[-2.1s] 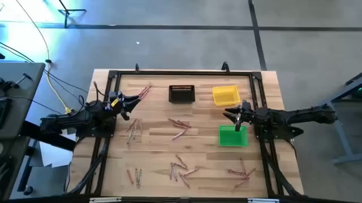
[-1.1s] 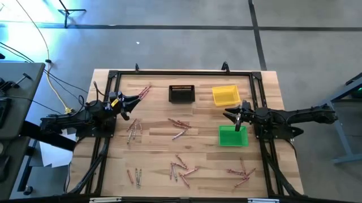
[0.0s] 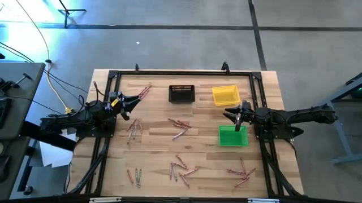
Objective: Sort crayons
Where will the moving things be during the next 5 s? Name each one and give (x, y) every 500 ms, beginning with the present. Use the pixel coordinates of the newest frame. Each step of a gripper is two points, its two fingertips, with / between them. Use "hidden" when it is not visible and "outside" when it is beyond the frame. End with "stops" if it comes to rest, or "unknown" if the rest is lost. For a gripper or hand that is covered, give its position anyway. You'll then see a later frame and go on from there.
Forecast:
robot's left gripper: (139, 97)/(140, 100) (139, 97)/(140, 100) (139, 97)/(140, 100) (139, 97)/(140, 100) (139, 97)/(140, 100) (139, 97)/(140, 100) (139, 97)/(140, 100) (138, 94)/(139, 98) (136, 91)/(137, 94) (132, 89)/(131, 91) (153, 88)/(154, 90)
robot's right gripper: (223, 113)/(225, 110) (223, 113)/(225, 110) (223, 113)/(225, 110) (224, 109)/(226, 106) (226, 104)/(228, 102) (225, 105)/(226, 104) (237, 85)/(239, 82) (242, 74)/(244, 71) (230, 82)/(232, 80) (225, 87)/(227, 85) (225, 104)/(227, 102)

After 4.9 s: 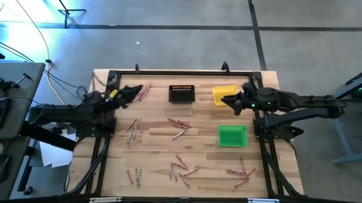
robot's left gripper: (145, 87)/(144, 88) (165, 103)/(167, 106) (145, 115)/(147, 119) (142, 121)/(144, 124) (136, 127)/(137, 131) (134, 130)/(135, 134) (129, 131)/(130, 135) (126, 130)/(127, 134) (126, 129)/(127, 133) stops
robot's right gripper: (222, 100)/(224, 98) (228, 110)/(231, 107) (211, 117)/(214, 113) (194, 123)/(198, 121) (188, 128)/(191, 126) (187, 122)/(190, 119) (187, 124)/(190, 121) (184, 126)/(187, 122) (185, 125)/(188, 121) (187, 125)/(188, 124) (190, 123)/(190, 123)

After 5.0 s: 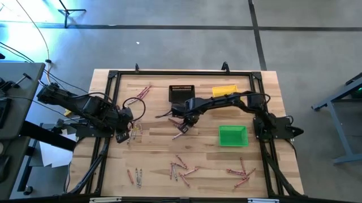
pink crayon: (187, 122) (207, 104) (227, 91) (227, 95) stops
light purple crayon: (135, 101) (135, 101) (135, 101) (135, 101) hidden hidden hidden hidden hidden (175, 83) (180, 87)
robot's left gripper: (127, 127)/(129, 131) (128, 124)/(130, 128) (129, 122)/(131, 126) (134, 115)/(137, 118) (133, 109)/(136, 112) (124, 106)/(128, 109) (128, 102)/(131, 104) (130, 105)/(132, 107) (129, 112)/(129, 112) (162, 94)/(162, 94) (180, 91)/(180, 91)
robot's right gripper: (190, 123)/(190, 123) (212, 100)/(212, 99) (228, 92)/(228, 92) (227, 99)/(228, 98) (227, 91)/(229, 89) (229, 81)/(232, 80) (226, 85)/(229, 84) (226, 85)/(229, 84) (226, 85)/(229, 84) (227, 83)/(230, 82) (230, 83)/(233, 81)

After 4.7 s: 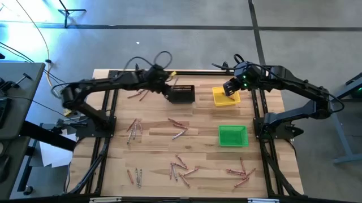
light purple crayon: (175, 83) (185, 91) (186, 93) stops
pink crayon: hidden (134, 84) (134, 84) (134, 84) (134, 84) (134, 84) (133, 82) (147, 68) (173, 56) (192, 57) (203, 57)
robot's left gripper: (172, 90)/(173, 90) (183, 89)/(184, 90) (162, 81)/(165, 83) (133, 82)/(136, 84) (131, 81)/(134, 82) (131, 85)/(133, 87) (132, 84)/(132, 84) (143, 72)/(144, 72) (175, 51)/(175, 51) (193, 56)/(193, 56) (207, 59)/(207, 59)
robot's right gripper: (228, 83)/(231, 81) (231, 82)/(234, 80) (235, 78)/(238, 76) (239, 70)/(242, 67) (238, 67)/(241, 66) (237, 68)/(240, 67) (236, 68)/(240, 67) (232, 66)/(235, 64) (214, 55)/(215, 52) (210, 55)/(211, 51) (208, 53)/(209, 50)

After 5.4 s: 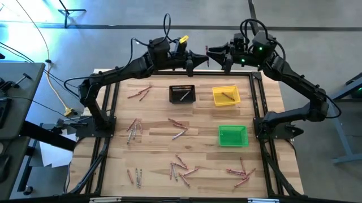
pink crayon: (208, 56) (207, 56) (207, 56) (215, 68) (222, 81) (230, 94) (229, 95) stops
robot's left gripper: (208, 58)/(208, 58) (208, 58)/(208, 58) (208, 58)/(208, 58) (205, 58)/(206, 61) (198, 68)/(200, 70) (187, 67)/(189, 69) (174, 73)/(176, 75) (151, 94)/(153, 96) (143, 95)/(145, 96) stops
robot's right gripper: (208, 53)/(209, 50) (204, 53)/(205, 50) (205, 52)/(205, 51) (212, 46)/(212, 46) (234, 80)/(234, 80) (227, 91)/(227, 91) (223, 92)/(227, 90) (217, 76)/(220, 74) (214, 73)/(217, 71) stops

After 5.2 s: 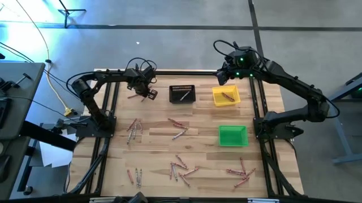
pink crayon: (146, 96) (163, 75) (175, 65) (184, 62) (193, 58) (198, 60) (203, 59) (208, 57) (215, 67) (223, 81) (229, 91)
robot's left gripper: (146, 98)/(146, 98) (158, 83)/(159, 83) (183, 59)/(183, 59) (185, 60)/(185, 60) (195, 57)/(195, 57) (200, 59)/(200, 59) (201, 61)/(201, 61) (201, 63)/(202, 65) (199, 68)/(200, 69) (201, 74)/(202, 75) (183, 99)/(185, 100)
robot's right gripper: (214, 74)/(217, 71) (213, 72)/(217, 70) (200, 59)/(202, 57) (198, 60)/(200, 57) (197, 65)/(199, 61) (197, 66)/(199, 63) (198, 66)/(198, 65) (204, 61)/(204, 61) (228, 81)/(228, 81) (230, 94)/(230, 93) (229, 94)/(230, 93)

